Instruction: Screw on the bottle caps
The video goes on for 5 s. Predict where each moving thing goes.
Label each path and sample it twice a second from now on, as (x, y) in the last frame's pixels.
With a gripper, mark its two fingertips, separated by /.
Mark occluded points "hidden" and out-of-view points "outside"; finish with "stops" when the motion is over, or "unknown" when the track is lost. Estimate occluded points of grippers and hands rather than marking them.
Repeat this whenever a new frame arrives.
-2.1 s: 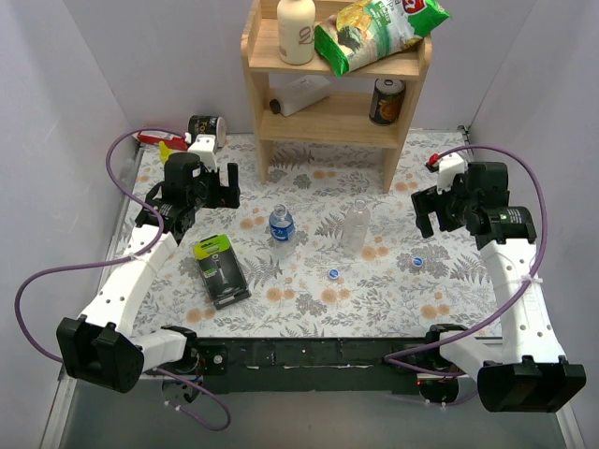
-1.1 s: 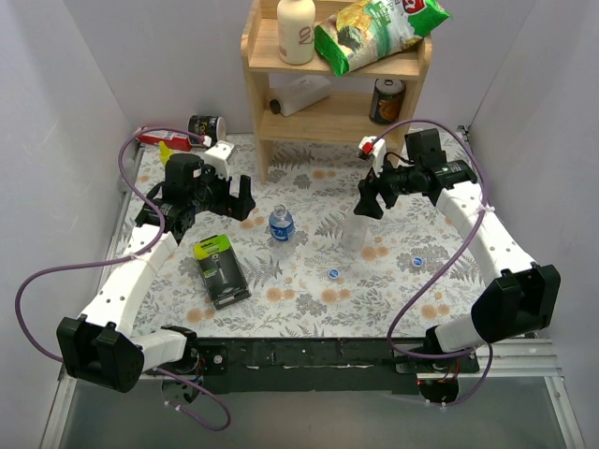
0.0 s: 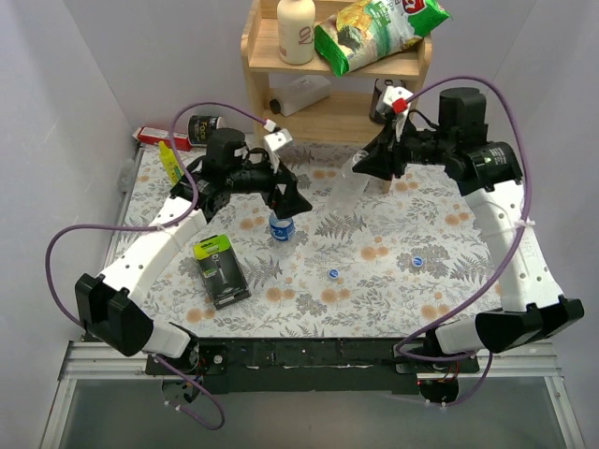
clear plastic bottle: (347, 184) (343, 183) (345, 181) (327, 158) (298, 141) (283, 144) (275, 147) (275, 147) (286, 165) (317, 235) (322, 276)
blue bottle cap: (333, 274) (333, 274) (333, 274) (333, 274) (333, 274) hidden hidden hidden hidden hidden (362, 231)
robot's left gripper: (297, 181)/(313, 206) (337, 195)/(346, 224) (345, 205)/(349, 220) (323, 174)/(332, 185) (296, 161)/(307, 173) (277, 167)/(288, 178) (277, 170)/(288, 180) (275, 169)/(286, 179) (291, 180)/(300, 191) (320, 247)/(323, 262) (319, 284)/(320, 300)
robot's right gripper: (353, 165)/(356, 156) (352, 167)/(354, 157) (353, 170)/(355, 159) (371, 175)/(382, 151) (340, 280)/(335, 263) (333, 279)/(327, 263) (333, 283)/(326, 268) (335, 281)/(330, 270) (335, 275)/(333, 266) (375, 223)/(378, 211) (356, 242)/(355, 229)

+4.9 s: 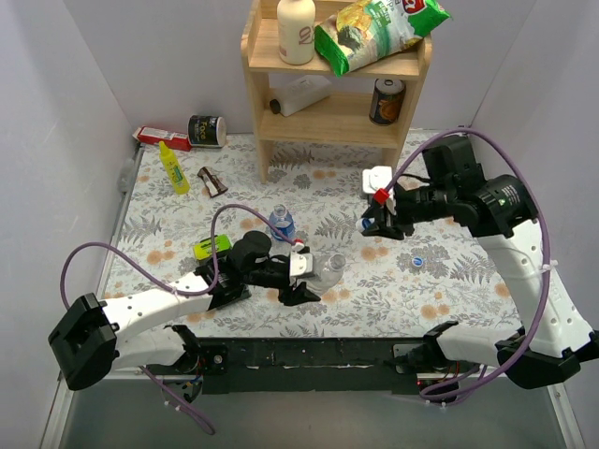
clear plastic bottle: (322, 276) (322, 276) (319, 279) (317, 279) (317, 273) (314, 269) (306, 265) (306, 259) (306, 260) (309, 262) (310, 265)
blue bottle cap: (366, 224) (347, 262) (338, 267) hidden hidden hidden (325, 249) (321, 237) hidden (318, 239) (319, 243)
robot's left gripper: (321, 281)/(321, 296) (320, 280)/(321, 296) (317, 280)/(317, 296) (313, 281)/(314, 296) (312, 273)/(315, 289) (309, 268)/(313, 284) (304, 263)/(309, 277) (301, 270)/(308, 283) (302, 272)/(308, 285) (309, 267)/(315, 280) (309, 275)/(314, 289)
robot's right gripper: (361, 232)/(361, 219) (346, 269)/(342, 257) (336, 276)/(331, 264) (337, 276)/(332, 263) (333, 270)/(329, 258) (331, 265)/(327, 253) (320, 259)/(320, 247) (317, 245)/(319, 235) (314, 245)/(317, 233) (324, 259)/(326, 226) (319, 261)/(314, 225)

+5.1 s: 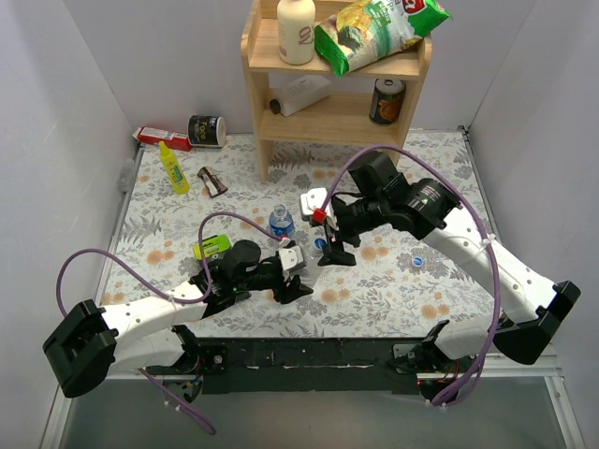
clear plastic bottle: (310, 267) (308, 264) (307, 264) (307, 264) (304, 266) (302, 276) (302, 277) (303, 278) (303, 277) (299, 270) (294, 260)
blue bottle cap: (319, 244) (317, 240) hidden hidden hidden (318, 258) (319, 260) (319, 261) hidden hidden hidden
robot's left gripper: (309, 275)/(313, 289) (309, 276)/(313, 289) (307, 275)/(311, 289) (306, 275)/(311, 288) (304, 275)/(307, 289) (297, 284)/(299, 298) (297, 284)/(299, 298) (298, 284)/(299, 298) (297, 284)/(299, 299) (292, 274)/(296, 289) (281, 266)/(288, 278)
robot's right gripper: (317, 263)/(310, 228) (319, 271)/(310, 234) (320, 268)/(314, 233) (322, 268)/(315, 234) (331, 258)/(326, 226) (331, 264)/(320, 237) (326, 270)/(314, 247) (321, 272)/(311, 254) (319, 271)/(312, 260) (315, 264)/(311, 253) (301, 242)/(303, 234)

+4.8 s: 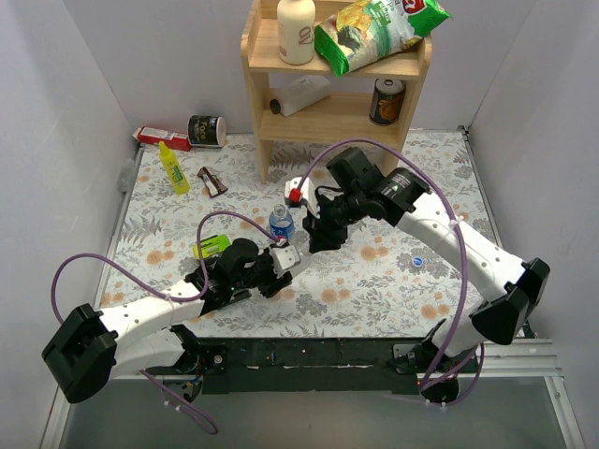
clear plastic bottle: (295, 262) (293, 256) (301, 273) (301, 279) (302, 278) (303, 278) (303, 278) (303, 282) (304, 284) (303, 279) (301, 270)
blue bottle cap: hidden hidden (315, 254) hidden hidden hidden (324, 264) hidden hidden hidden hidden
robot's left gripper: (286, 267)/(292, 280) (285, 264)/(292, 276) (295, 282)/(298, 296) (294, 283)/(296, 298) (296, 282)/(298, 297) (287, 271)/(293, 284) (287, 277)/(293, 290) (286, 289)/(286, 304) (289, 290)/(289, 304) (288, 289)/(289, 303) (274, 273)/(280, 286)
robot's right gripper: (308, 251)/(309, 241) (297, 241)/(304, 217) (327, 260)/(318, 226) (326, 277)/(309, 256) (322, 271)/(314, 260) (318, 254)/(317, 244) (332, 254)/(327, 222) (331, 274)/(320, 254) (331, 283)/(321, 267) (327, 276)/(321, 265) (317, 249)/(318, 245)

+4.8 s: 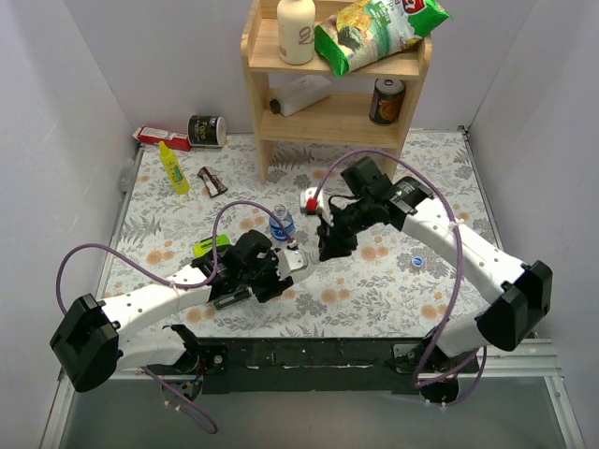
clear plastic bottle: (300, 268) (302, 276) (303, 282) (303, 284) (302, 284) (299, 268) (300, 262) (303, 277) (303, 283) (302, 285) (300, 276)
blue bottle cap: hidden hidden (324, 270) hidden hidden hidden (323, 247) (323, 264) hidden hidden hidden
robot's left gripper: (276, 277)/(282, 291) (282, 272)/(287, 286) (288, 286)/(289, 301) (288, 288)/(288, 303) (288, 289)/(288, 304) (280, 273)/(284, 287) (283, 265)/(289, 278) (287, 288)/(288, 302) (288, 291)/(288, 306) (288, 291)/(288, 306) (280, 281)/(285, 295)
robot's right gripper: (319, 259)/(318, 250) (329, 216)/(329, 206) (340, 278)/(332, 255) (326, 285)/(318, 271) (326, 280)/(319, 269) (318, 260)/(317, 249) (321, 223)/(323, 216) (342, 272)/(332, 236) (330, 285)/(315, 262) (326, 279)/(319, 269) (318, 261)/(318, 253)

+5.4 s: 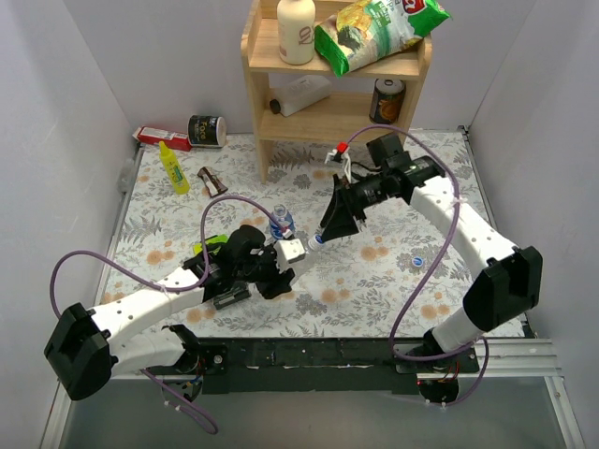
clear plastic bottle: (297, 264) (304, 275) (303, 275) (300, 267) (300, 258) (304, 255) (308, 251) (318, 246) (344, 215) (348, 191) (343, 193)
blue bottle cap: (317, 240) (321, 256) (319, 253) (314, 242) (313, 230) (316, 225) (319, 219) (326, 213) (349, 187) (352, 165) (349, 167)
robot's left gripper: (286, 275)/(291, 288) (295, 290)/(295, 305) (294, 289)/(295, 303) (291, 280)/(296, 292) (297, 275)/(303, 286) (300, 276)/(305, 288) (304, 269)/(311, 279) (304, 260)/(320, 284) (292, 272)/(304, 300) (255, 276)/(266, 308) (228, 274)/(247, 299)
robot's right gripper: (320, 238)/(319, 226) (323, 263)/(315, 234) (318, 260)/(314, 244) (312, 242)/(313, 233) (310, 230)/(314, 219) (314, 231)/(314, 222) (313, 219)/(316, 214) (323, 218)/(327, 211) (348, 192)/(352, 184) (349, 170)/(353, 163) (345, 172)/(349, 165)

